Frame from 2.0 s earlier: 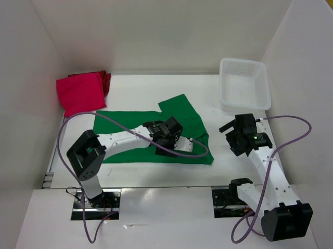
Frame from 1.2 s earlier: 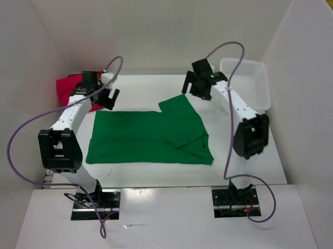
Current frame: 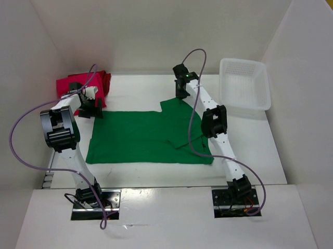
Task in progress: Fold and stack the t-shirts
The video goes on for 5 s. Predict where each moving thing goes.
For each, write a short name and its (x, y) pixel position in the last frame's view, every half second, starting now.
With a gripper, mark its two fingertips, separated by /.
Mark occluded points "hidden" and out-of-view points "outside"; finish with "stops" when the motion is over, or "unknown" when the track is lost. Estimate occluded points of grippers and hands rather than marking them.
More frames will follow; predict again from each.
green t-shirt: (152, 135) (150, 137) (150, 138) (150, 138) (149, 141) (149, 144) (149, 144) (149, 145) stops
robot's left gripper: (91, 117)/(102, 117) (93, 115)/(104, 115) (95, 114)/(106, 113) (106, 112)/(106, 112) (100, 117)/(100, 117) (98, 123)/(98, 123) (102, 115)/(102, 115) (100, 129)/(100, 129) (99, 146)/(99, 146) (96, 141)/(97, 143) (89, 152)/(92, 157)
robot's right gripper: (181, 99)/(181, 99) (179, 112)/(179, 112) (182, 120)/(182, 120) (181, 117)/(181, 117) (188, 123)/(188, 123) (195, 133)/(195, 133) (198, 123)/(198, 123) (195, 141)/(195, 141) (194, 147)/(194, 147) (191, 154)/(198, 153) (191, 152)/(199, 152)

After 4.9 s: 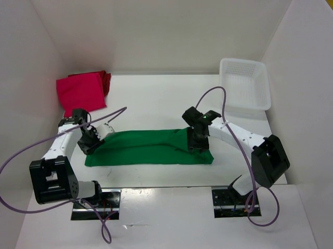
robot's left gripper: (89, 148)/(92, 154) (93, 144)/(99, 154) (97, 143)/(97, 144) (95, 133)/(95, 133) (93, 117)/(93, 117) (93, 144)/(93, 144) (87, 139)/(95, 153) (152, 113)/(155, 128) (173, 133)/(175, 147) (138, 116)/(146, 129) (101, 128)/(114, 135)
robot's right gripper: (191, 152)/(200, 152) (188, 148)/(201, 147) (195, 146)/(198, 146) (196, 145)/(196, 145) (198, 119)/(198, 119) (198, 144)/(198, 144) (191, 155)/(197, 155) (195, 153)/(196, 154) (202, 147)/(204, 148) (189, 139)/(189, 139) (179, 135)/(179, 135)

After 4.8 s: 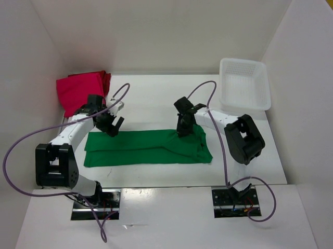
green t-shirt: (149, 147) (148, 148) (147, 149) (147, 149) (147, 148) (147, 148) (138, 140) (137, 129) (138, 125) stops
robot's left gripper: (105, 125)/(118, 133) (101, 127)/(114, 134) (100, 127)/(113, 134) (85, 125)/(100, 131) (78, 126)/(93, 131) (71, 128)/(86, 132) (66, 130)/(82, 134) (72, 136)/(87, 139) (81, 135)/(95, 138) (64, 129)/(82, 129) (61, 129)/(81, 129)
robot's right gripper: (180, 136)/(180, 136) (175, 144)/(175, 144) (167, 157)/(167, 157) (177, 151)/(184, 153) (199, 155)/(212, 168) (198, 158)/(206, 165) (194, 142)/(194, 142) (178, 94)/(192, 96) (181, 84)/(198, 84) (142, 152)/(159, 150) (119, 168)/(130, 169)

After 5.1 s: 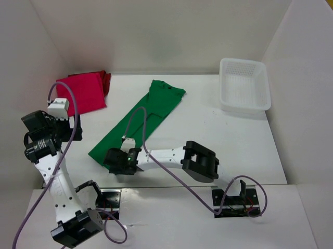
green t-shirt: (138, 125) (138, 125) (151, 129) (162, 136) (162, 137) (162, 137) (162, 137) (162, 137) (162, 137) (162, 137) (163, 127)
robot's left gripper: (61, 129)/(81, 129) (63, 129)/(82, 130) (74, 126)/(91, 131) (121, 115)/(128, 133) (136, 155)/(124, 166) (156, 169)/(141, 175) (153, 182)/(140, 185) (152, 185)/(148, 186) (151, 185)/(151, 185) (150, 185)/(150, 185) (152, 159)/(152, 159)
robot's right gripper: (114, 169)/(126, 170) (117, 170)/(117, 170) (157, 173)/(157, 173) (174, 181)/(184, 185) (174, 178)/(186, 182) (174, 171)/(185, 175) (175, 176)/(187, 180) (177, 181)/(188, 184) (177, 183)/(186, 185) (179, 182)/(179, 182) (182, 154)/(182, 154)

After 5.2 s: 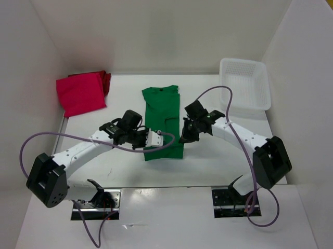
green t-shirt: (163, 123) (162, 120) (162, 119) (162, 118) (162, 118) (162, 118) (162, 118) (162, 118) (162, 120) (162, 127) (165, 134)
robot's left gripper: (150, 145)/(150, 145) (151, 132)/(151, 132) (151, 126)/(151, 126) (152, 124)/(152, 124) (140, 104)/(144, 116) (145, 129)/(143, 146) (146, 142)/(141, 157) (149, 145)/(148, 148) (149, 147)/(149, 147) (145, 152)/(145, 152) (146, 141)/(146, 141)
robot's right gripper: (180, 142)/(180, 142) (177, 129)/(177, 129) (176, 124)/(176, 124) (177, 123)/(180, 124) (183, 116)/(184, 116) (176, 141)/(188, 143) (173, 144)/(185, 147) (171, 147)/(181, 150) (176, 151)/(176, 151) (176, 158)/(176, 158) (180, 156)/(180, 156)

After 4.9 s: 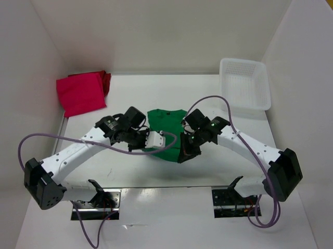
green t-shirt: (165, 135) (165, 131) (166, 128) (167, 123) (165, 120) (162, 118) (158, 115) (158, 115) (159, 115) (159, 114) (124, 102)
robot's left gripper: (145, 148)/(145, 148) (149, 123)/(149, 123) (152, 113)/(152, 113) (153, 109)/(153, 109) (145, 102)/(150, 109) (149, 101)/(155, 107) (136, 100)/(144, 105) (130, 115)/(141, 117) (143, 118)/(150, 119) (147, 116)/(147, 116) (113, 98)/(113, 98)
robot's right gripper: (179, 161)/(179, 161) (184, 135)/(184, 135) (183, 124)/(183, 124) (184, 113)/(184, 113) (182, 96)/(191, 99) (175, 110)/(175, 110) (175, 103)/(175, 103) (177, 107)/(179, 108) (181, 111)/(183, 111) (189, 109)/(191, 109) (195, 108)/(197, 109)

